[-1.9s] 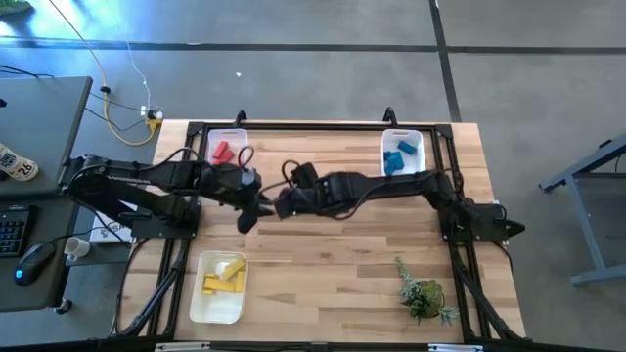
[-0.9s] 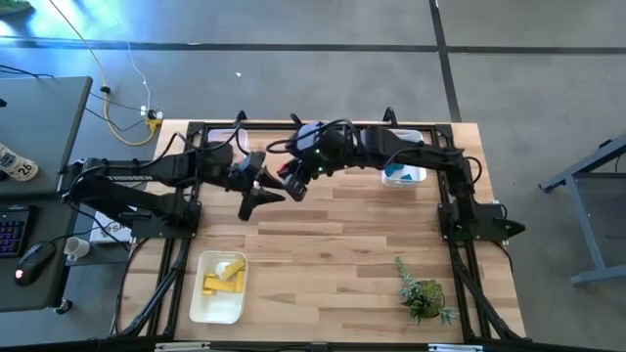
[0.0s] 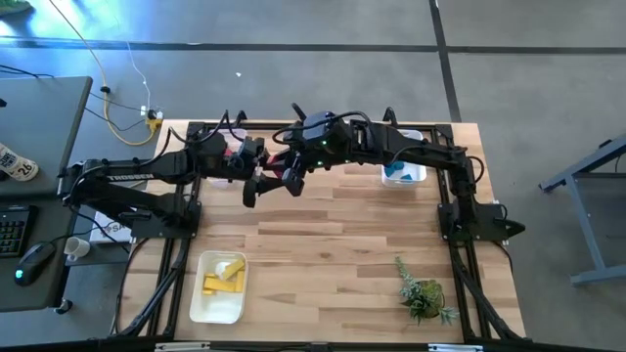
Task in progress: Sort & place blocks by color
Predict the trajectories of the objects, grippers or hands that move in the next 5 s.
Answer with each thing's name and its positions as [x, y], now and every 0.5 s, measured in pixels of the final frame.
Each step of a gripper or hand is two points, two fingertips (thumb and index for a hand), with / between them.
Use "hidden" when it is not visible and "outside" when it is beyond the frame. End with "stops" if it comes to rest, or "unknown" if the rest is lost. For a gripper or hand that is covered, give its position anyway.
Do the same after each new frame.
red block: [276, 166] [275, 166] [275, 169] [258, 166] [241, 163] [235, 165] [238, 169] stops
robot's left gripper: [291, 168]/[290, 182] [291, 171]/[290, 176] [287, 175]/[287, 180] [243, 166]/[246, 169] [220, 161]/[225, 163] [215, 158]/[225, 164] [242, 164]/[246, 171] [232, 164]/[233, 174] [235, 168]/[234, 179] [243, 168]/[243, 177] [242, 168]/[244, 179]
robot's right gripper: [272, 166]/[275, 161] [272, 164]/[275, 159] [274, 156]/[281, 144] [278, 157]/[286, 144] [278, 158]/[285, 145] [281, 160]/[288, 147] [281, 160]/[288, 148] [280, 155]/[289, 145] [292, 159]/[300, 148] [338, 139]/[347, 126] [373, 121]/[384, 108]

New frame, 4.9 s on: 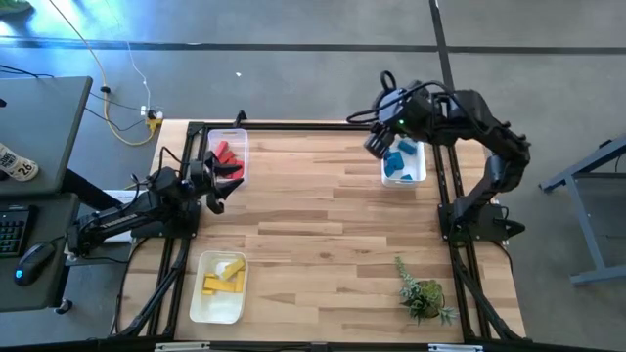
human hand: outside outside outside outside outside outside outside outside outside [10, 276]/[22, 267] [16, 262]/[31, 251]
robot's left gripper: [243, 168]/[244, 179] [242, 167]/[244, 179] [243, 177]/[243, 191] [243, 180]/[241, 193] [242, 174]/[243, 187] stops
robot's right gripper: [369, 123]/[379, 110] [368, 143]/[377, 132] [376, 166]/[381, 155] [387, 186]/[389, 176] [389, 191]/[390, 181] stops

